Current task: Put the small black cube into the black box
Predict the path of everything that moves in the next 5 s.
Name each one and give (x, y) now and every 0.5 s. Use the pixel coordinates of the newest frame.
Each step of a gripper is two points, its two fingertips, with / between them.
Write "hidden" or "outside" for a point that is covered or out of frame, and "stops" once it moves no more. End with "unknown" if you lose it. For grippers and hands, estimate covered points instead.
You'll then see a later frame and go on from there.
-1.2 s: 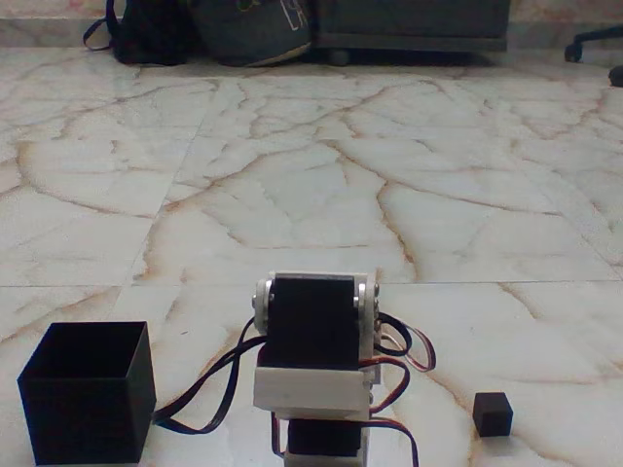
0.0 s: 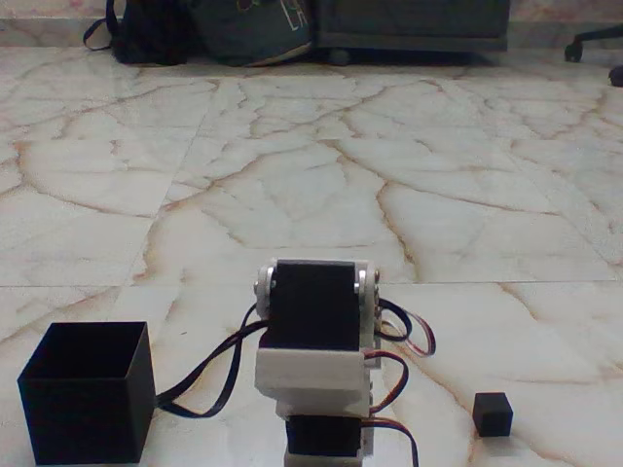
small black cube: (493, 414) (493, 414) (493, 414) (478, 395) (442, 346) hidden (177, 290) hidden hidden hidden hidden
gripper: (336, 462)/outside (431, 379)/(433, 388) (506, 391)/(509, 401) (510, 426)/(511, 431) (444, 359)/(444, 363) (311, 313)/(311, 317) (177, 302)/(177, 306) (91, 341)/(90, 345) (122, 314)/(121, 322) (308, 345)/(308, 354) (352, 441)/(352, 451)

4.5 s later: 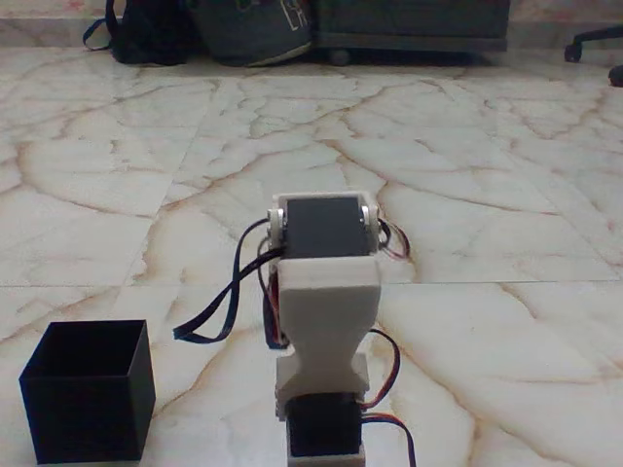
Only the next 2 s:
gripper: (308, 345)/(308, 354) (352, 441)/(352, 451) outside outside outside

